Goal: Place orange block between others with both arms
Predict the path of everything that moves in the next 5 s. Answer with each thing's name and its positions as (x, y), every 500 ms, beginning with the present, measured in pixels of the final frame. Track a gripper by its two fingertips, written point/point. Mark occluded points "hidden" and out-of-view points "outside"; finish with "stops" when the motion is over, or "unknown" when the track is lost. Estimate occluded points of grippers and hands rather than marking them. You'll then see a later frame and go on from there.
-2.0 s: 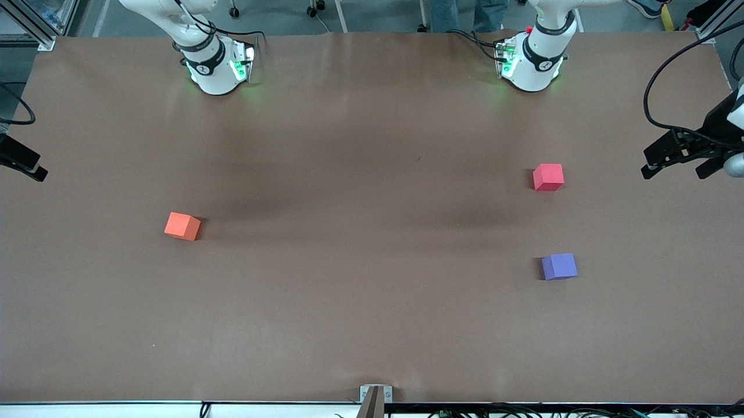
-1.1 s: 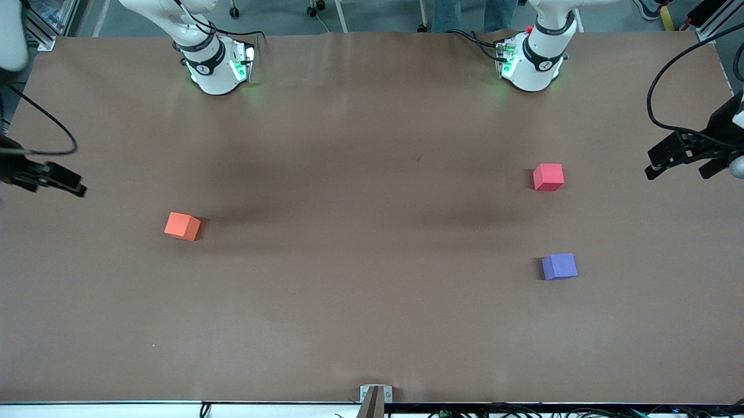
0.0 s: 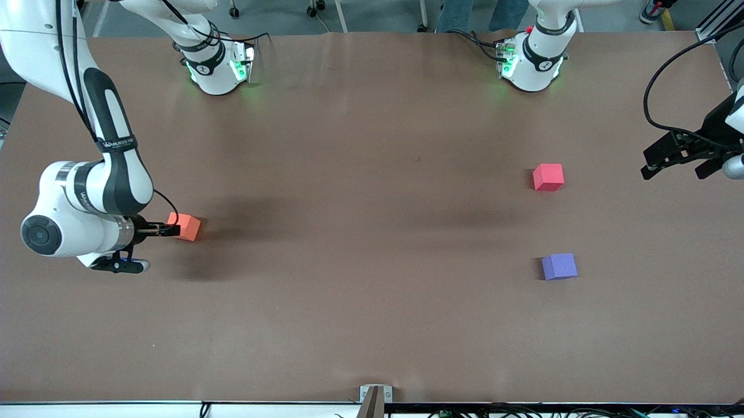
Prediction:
orange block: (183, 226) (183, 226) (183, 226) (180, 225) (215, 241) hidden hidden hidden (382, 221) stops
robot's left gripper: (646, 176)/(696, 175) (646, 176)/(695, 175) (645, 176)/(695, 175) (645, 175)/(695, 175) (645, 175)/(695, 175) (644, 175)/(694, 175) (637, 175)/(687, 175) (627, 176)/(674, 176) (615, 174)/(660, 175) (528, 204)/(569, 204) (421, 223)/(457, 218)
robot's right gripper: (146, 225)/(177, 228) (157, 224)/(186, 227) (159, 221)/(189, 224) (167, 223)/(190, 226) (189, 240)/(208, 236) (302, 238)/(316, 222) (357, 232)/(362, 214) (378, 228)/(380, 210) (367, 228)/(371, 200) (252, 254)/(284, 230) (160, 259)/(202, 255)

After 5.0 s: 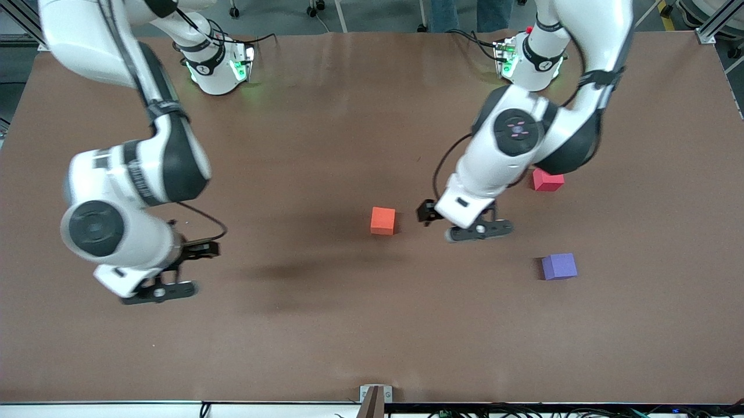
orange block: (382, 221) (382, 221) hidden hidden (382, 221) hidden (456, 235) (502, 226) (528, 221) (537, 220) (547, 219)
robot's left gripper: (426, 223)/(462, 218) (366, 228)/(399, 224) (365, 232)/(396, 229) (364, 225)/(394, 223) (371, 224)/(390, 222) (391, 240)/(411, 236) (444, 234)/(465, 229) (498, 226)/(518, 222) (529, 224)/(550, 222) (543, 224)/(563, 223) (544, 223)/(564, 221)
robot's right gripper: (165, 259)/(207, 254) (38, 245)/(86, 251) (6, 202)/(53, 212) outside/(41, 188) outside/(46, 182) (7, 172)/(56, 175) outside/(49, 175) outside/(42, 175) (2, 172)/(54, 173) stops

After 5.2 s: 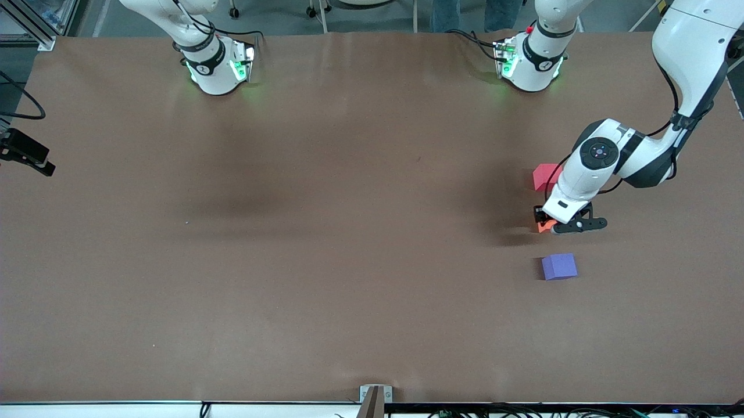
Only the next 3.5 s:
robot's left gripper: (544, 224)/(563, 221) (543, 223)/(564, 221) (540, 224)/(572, 220) (538, 226)/(571, 219) (565, 231)/(603, 222) (603, 238)/(646, 228) (605, 241)/(649, 234) (614, 230)/(657, 219)

